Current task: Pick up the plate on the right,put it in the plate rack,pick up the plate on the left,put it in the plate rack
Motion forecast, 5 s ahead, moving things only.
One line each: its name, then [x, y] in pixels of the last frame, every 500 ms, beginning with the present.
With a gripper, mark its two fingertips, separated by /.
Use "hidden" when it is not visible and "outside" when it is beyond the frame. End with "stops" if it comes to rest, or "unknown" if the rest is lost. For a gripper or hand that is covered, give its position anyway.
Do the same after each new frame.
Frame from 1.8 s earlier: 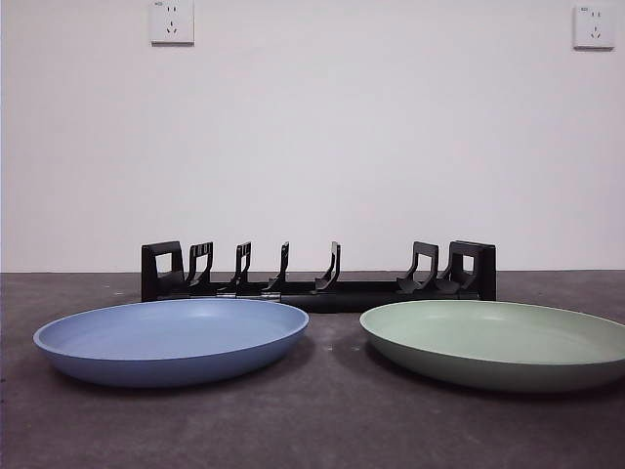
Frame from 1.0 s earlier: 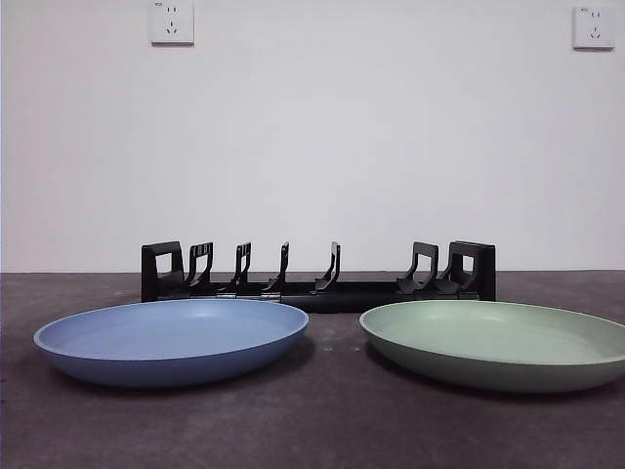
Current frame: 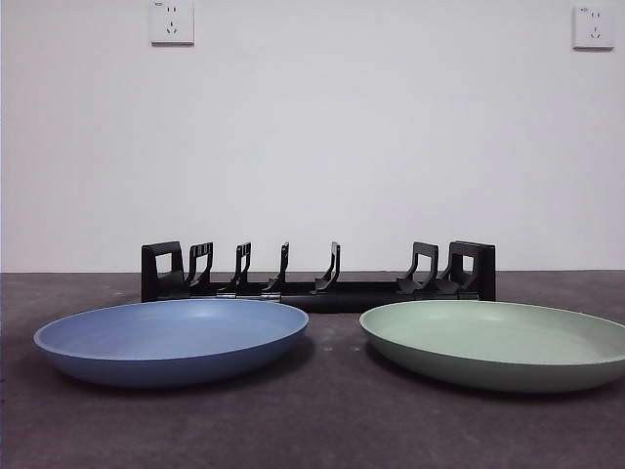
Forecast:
green plate: [501, 345] [501, 345] [501, 345] [501, 345] [501, 345] [491, 344] [482, 330] [458, 168] [429, 29] [403, 14] [400, 12]
right gripper: outside outside [564, 188]/[623, 200] [554, 271]/[623, 280] [546, 325]/[623, 331] [562, 333]/[602, 335] [574, 311]/[583, 313] [550, 157]/[558, 160] [530, 18]/[539, 29] [510, 0]/[517, 14] [499, 0]/[509, 32]

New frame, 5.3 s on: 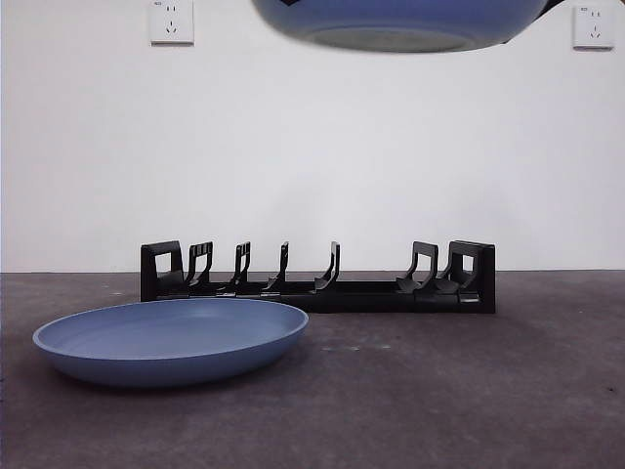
green plate: [398, 12] [385, 18] [325, 33] [287, 22] [260, 68] [252, 130] [241, 174] [235, 208] [230, 223] stops
left gripper: [292, 4]/[296, 0] [295, 6]/[298, 0] [285, 13]/[288, 5] outside [271, 19]/[267, 16] [265, 81]/[260, 79] [257, 129]/[252, 127] [254, 168]/[249, 167] [248, 177]/[240, 179] [239, 116]/[221, 129] outside
right gripper: [493, 0]/[504, 43] [478, 0]/[493, 40] [469, 0]/[492, 50] outside outside outside outside outside outside outside outside

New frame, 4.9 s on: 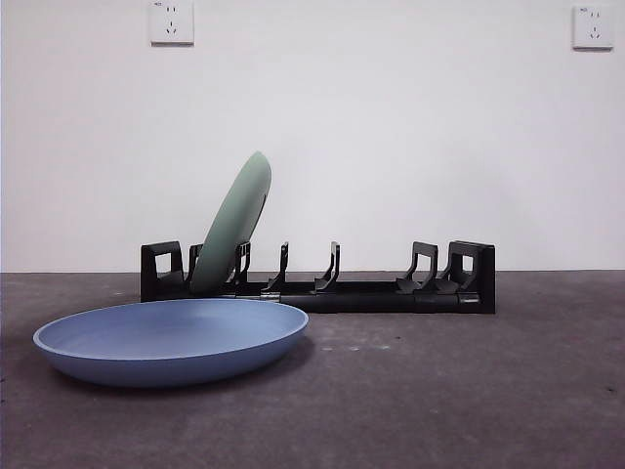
blue plate: [171, 341] [171, 341] [171, 341] [171, 341] [171, 341] [171, 341] [180, 313] [268, 87] [292, 14] [290, 10] [278, 9]
left gripper: outside outside outside outside outside outside outside outside [203, 24]/[225, 0] [198, 20]/[214, 0] [194, 18]/[198, 7]
right gripper: outside [312, 119]/[371, 158] [263, 259]/[324, 279] [257, 277]/[317, 295] [255, 289]/[315, 305] [269, 322]/[323, 331] [292, 282]/[308, 285] [380, 71]/[388, 75] [422, 0]/[430, 0] [417, 0]/[425, 1] [390, 0]/[406, 30]

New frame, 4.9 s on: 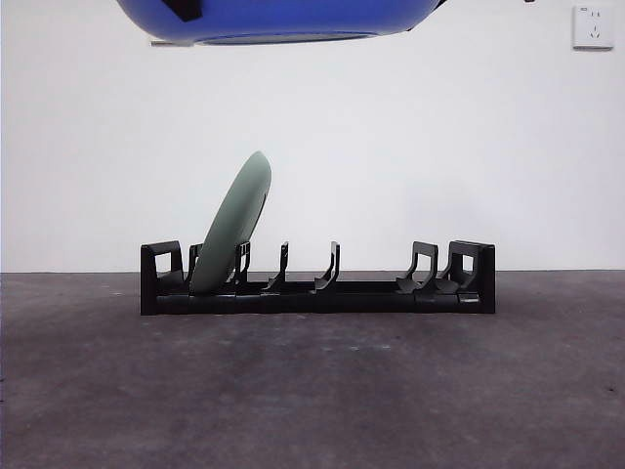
blue plate: [278, 6] [278, 19] [336, 33] [333, 21] [333, 130] [322, 201] [324, 228] stops
left gripper: [192, 20]/[196, 8] [201, 12]/[205, 3] outside outside [356, 113]/[351, 109] [347, 187]/[342, 183] [349, 214]/[332, 213] [348, 159]/[326, 162] outside outside outside

